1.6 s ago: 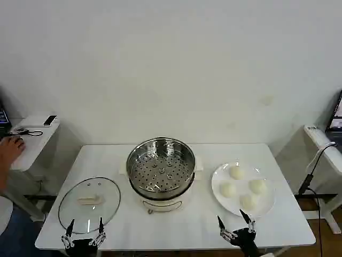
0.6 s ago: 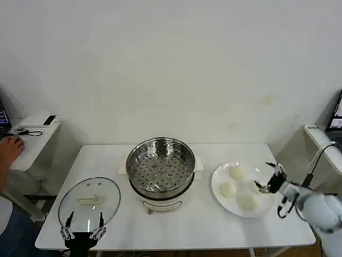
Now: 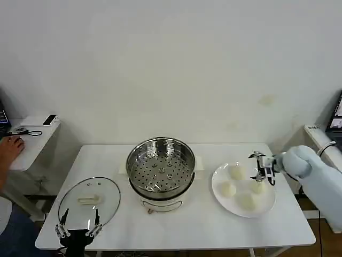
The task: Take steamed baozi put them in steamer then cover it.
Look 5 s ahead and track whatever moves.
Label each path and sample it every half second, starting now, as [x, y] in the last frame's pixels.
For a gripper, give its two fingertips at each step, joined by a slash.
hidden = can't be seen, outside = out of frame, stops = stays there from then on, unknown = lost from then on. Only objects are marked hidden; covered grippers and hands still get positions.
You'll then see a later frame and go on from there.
white baozi: [237, 172] [237, 172] [236, 171] [235, 167] [232, 150] [206, 132] [172, 142] [159, 152] stops
left gripper: [68, 208]/[97, 209] [66, 208]/[95, 208] [64, 208]/[93, 208] [63, 207]/[92, 208] [66, 206]/[95, 207] [65, 203]/[94, 204] [65, 203]/[94, 204] [63, 204]/[93, 205] [62, 203]/[92, 204] [63, 202]/[93, 202] [65, 198]/[95, 199]
right gripper: [250, 177]/[248, 157] [246, 177]/[243, 160] [242, 177]/[238, 162] [238, 174]/[234, 160] [234, 156]/[229, 142] [208, 139]/[202, 124] [177, 148]/[166, 135] [167, 156]/[153, 145] [168, 159]/[150, 144] [169, 154]/[150, 138] [191, 153]/[175, 135]

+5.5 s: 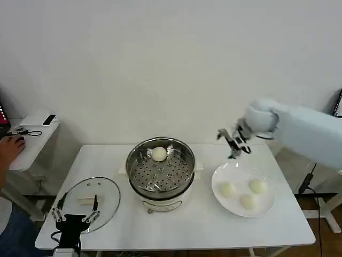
white baozi: [228, 190] [228, 190] [228, 190] [228, 189] [228, 186] [225, 165] [200, 144] [168, 146] [154, 156] [141, 167] [142, 167]
left gripper: [67, 192]/[96, 194] [66, 193]/[95, 196] [65, 194]/[94, 197] [63, 194]/[92, 197] [62, 195]/[92, 197] [63, 193]/[93, 195] [62, 190]/[92, 192] [61, 189]/[90, 191] [60, 188]/[89, 191] [59, 188]/[89, 190] [62, 188]/[91, 190]
right gripper: [228, 158]/[217, 137] [234, 179]/[226, 158] [237, 196]/[231, 176] [230, 196]/[225, 179] [229, 193]/[226, 178] [227, 172]/[224, 157] [202, 151]/[199, 135] [171, 154]/[166, 138] [158, 164]/[150, 148] [144, 173]/[134, 158] [181, 171]/[171, 153]

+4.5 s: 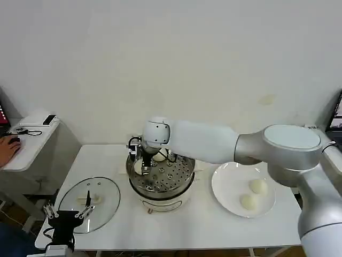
white baozi: [248, 201] [248, 201] [248, 201] [248, 201] [248, 201] [248, 201] [248, 200] [241, 176] [216, 146] [193, 152] [171, 168]
left gripper: [59, 188]/[89, 190] [62, 188]/[91, 190] [65, 188]/[94, 191] [66, 190]/[95, 192] [67, 191]/[96, 194] [65, 191]/[95, 193] [65, 191]/[94, 193] [65, 189]/[94, 192] [63, 189]/[93, 191] [61, 189]/[91, 191] [60, 189]/[90, 191]
right gripper: [144, 173]/[134, 158] [181, 171]/[171, 153] [217, 169]/[208, 149] [251, 184]/[242, 163] [260, 205]/[252, 183] [255, 211]/[248, 190] [251, 208]/[246, 191] [242, 184]/[239, 168] [217, 154]/[214, 139] [196, 159]/[188, 145] [178, 172]/[164, 160]

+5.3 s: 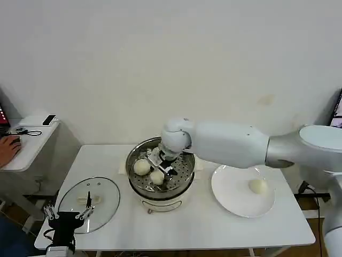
white baozi: [258, 186] [258, 186] [258, 186] [258, 186] [258, 186] [258, 186] [258, 186] [249, 167] [227, 146] [190, 144] [175, 154]
left gripper: [59, 189]/[89, 191] [60, 187]/[90, 190] [63, 187]/[93, 189] [67, 186]/[96, 189] [67, 186]/[97, 188] [67, 186]/[96, 189] [67, 187]/[96, 190] [66, 185]/[96, 188] [66, 183]/[95, 187] [64, 184]/[93, 187] [62, 184]/[92, 187]
right gripper: [166, 180]/[150, 169] [170, 175]/[148, 157] [206, 178]/[191, 160] [243, 182]/[234, 162] [264, 192]/[258, 172] [264, 194]/[259, 176] [260, 193]/[257, 178] [251, 174]/[247, 159] [229, 153]/[227, 138] [192, 152]/[190, 136] [179, 161]/[176, 146]

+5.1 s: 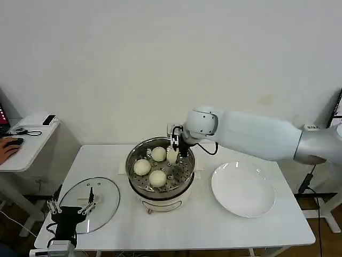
white baozi: [173, 156] [174, 162] stops
left gripper: [62, 184]/[92, 187] [62, 184]/[92, 187] [61, 184]/[91, 186] [60, 184]/[90, 185] [60, 184]/[89, 184] [56, 185]/[82, 190] [64, 191]/[80, 202] [71, 191]/[82, 203] [77, 188]/[84, 202] [83, 186]/[87, 200] [84, 183]/[87, 199]
right gripper: [178, 163]/[174, 148] [180, 169]/[174, 156] [179, 164]/[174, 150] [178, 153]/[177, 132] [181, 140]/[191, 119] [214, 146]/[235, 133] [241, 160]/[267, 152] [248, 166]/[275, 159] [251, 171]/[278, 165] [254, 175]/[282, 170] [250, 176]/[279, 171]

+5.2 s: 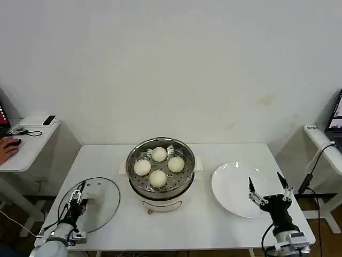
glass lid: [89, 205] [87, 202] [81, 199] [76, 184] [92, 173] [123, 166] [151, 163] [158, 162] [161, 163] stops
left gripper: [85, 181]/[88, 199] [89, 181]/[88, 192] [82, 181]/[81, 189] [73, 165]/[73, 172] [89, 152]/[89, 160] [121, 144]/[121, 153] [150, 141]/[150, 149] [158, 141]/[158, 149] [161, 142]/[161, 150] [160, 140]/[160, 152] [159, 139]/[159, 155]
right gripper: [249, 177]/[277, 172] [249, 177]/[277, 172] [247, 179]/[275, 173] [247, 182]/[274, 176] [244, 184]/[272, 178] [240, 187]/[268, 180] [237, 188]/[263, 182] [233, 190]/[259, 183] [231, 191]/[256, 184] [228, 192]/[254, 185] [226, 192]/[251, 185]

